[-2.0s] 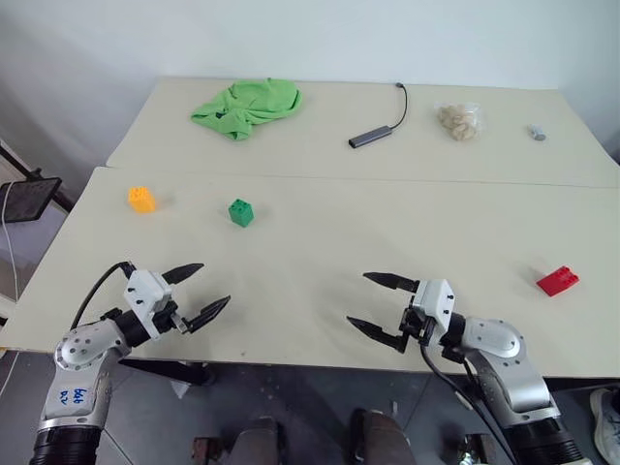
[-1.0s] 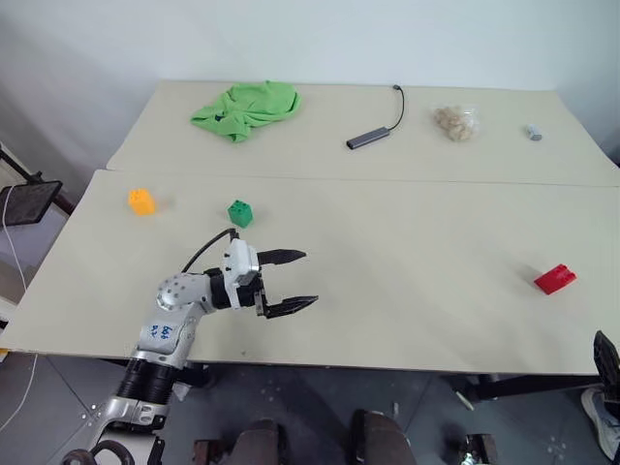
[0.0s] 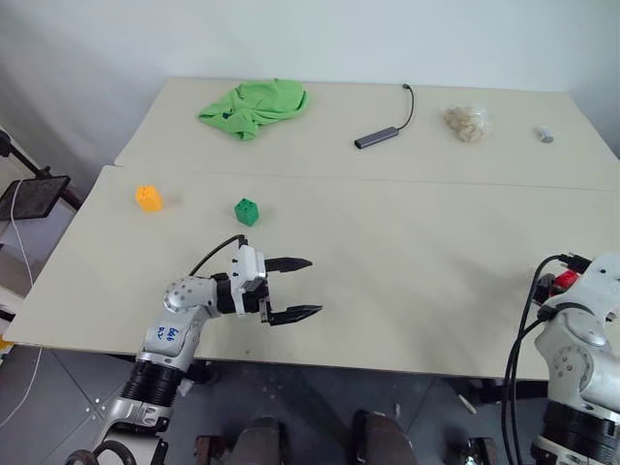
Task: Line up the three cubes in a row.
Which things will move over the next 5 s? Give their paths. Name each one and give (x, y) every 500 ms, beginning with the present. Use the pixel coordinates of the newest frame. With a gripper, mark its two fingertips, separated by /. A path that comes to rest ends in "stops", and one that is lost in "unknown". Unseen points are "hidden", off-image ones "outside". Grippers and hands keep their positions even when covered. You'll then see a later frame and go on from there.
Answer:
red toy brick: (564, 283) (473, 239) (361, 285) stops
green toy brick: (246, 212) (237, 214) (242, 212) (243, 212) (249, 211) (253, 220) (257, 229) (293, 266) (289, 273) stops
left gripper: (313, 264)/(323, 307) (292, 264)/(305, 306) (243, 270)/(263, 308) (182, 256)/(217, 279) (184, 238)/(220, 250) (215, 232)/(240, 244) (246, 226)/(260, 238) (293, 255)/(298, 275) (278, 245)/(284, 282) (162, 264)/(192, 288) (83, 264)/(132, 252)
right gripper: (575, 273)/(553, 285) (481, 242)/(462, 250) (369, 274)/(365, 297) (378, 258)/(378, 303) (421, 249)/(397, 293) (419, 258)/(395, 302) (416, 267)/(392, 312) (421, 281)/(397, 326) (412, 281)/(391, 328) (378, 259)/(366, 310) (353, 227)/(341, 286)

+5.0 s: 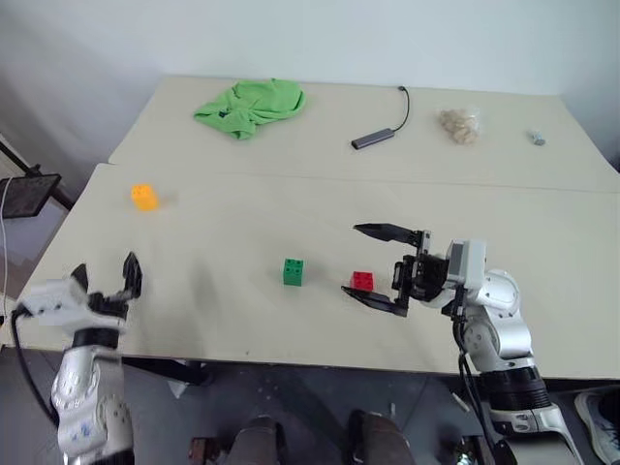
yellow toy brick: (144, 197) (131, 200) (134, 196) (133, 196) (132, 197) (139, 201) (198, 220) (225, 252) stops
left gripper: (83, 264)/(132, 252) (112, 184)/(164, 183) (108, 181)/(157, 179) (113, 185)/(146, 182) (117, 188)/(136, 186) (125, 193)/(138, 193) (197, 204)/(203, 213) (231, 233)/(233, 243) (217, 237)/(220, 246) (230, 237)/(232, 243) (208, 232)/(225, 262)
right gripper: (353, 227)/(341, 286) (351, 228)/(334, 286) (356, 232)/(338, 287) (354, 233)/(337, 288) (353, 235)/(336, 289) (353, 237)/(337, 291) (367, 246)/(352, 300) (380, 254)/(364, 307) (375, 257)/(359, 308) (370, 256)/(355, 308) (370, 257)/(354, 309)

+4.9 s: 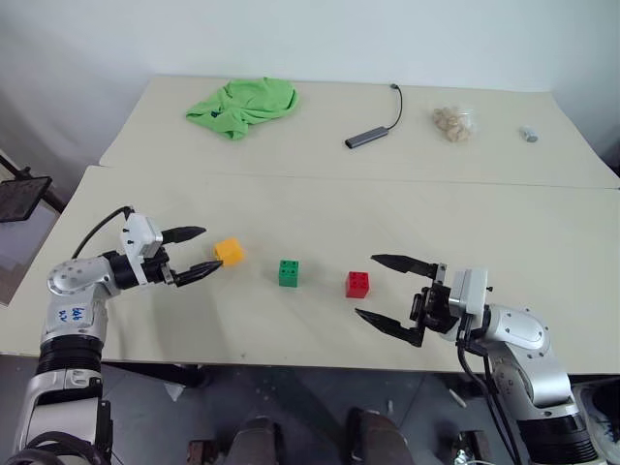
yellow toy brick: (229, 252) (227, 252) (218, 255) (198, 251) (209, 253) (218, 254) (226, 252) (231, 255) (234, 260) (234, 258) (248, 268)
left gripper: (206, 230)/(224, 262) (215, 241)/(230, 264) (207, 248)/(215, 266) (191, 238)/(188, 259) (211, 234)/(206, 265) (218, 221)/(217, 263) (220, 232)/(225, 270) (225, 244)/(231, 269) (227, 255)/(235, 275) (229, 255)/(242, 269) (244, 261)/(252, 280)
right gripper: (370, 257)/(355, 309) (370, 256)/(354, 307) (369, 254)/(354, 305) (372, 260)/(357, 311) (371, 261)/(355, 311) (371, 263)/(353, 312) (371, 264)/(356, 314) (375, 268)/(359, 318) (374, 269)/(357, 319) (372, 266)/(356, 316) (377, 271)/(362, 320)

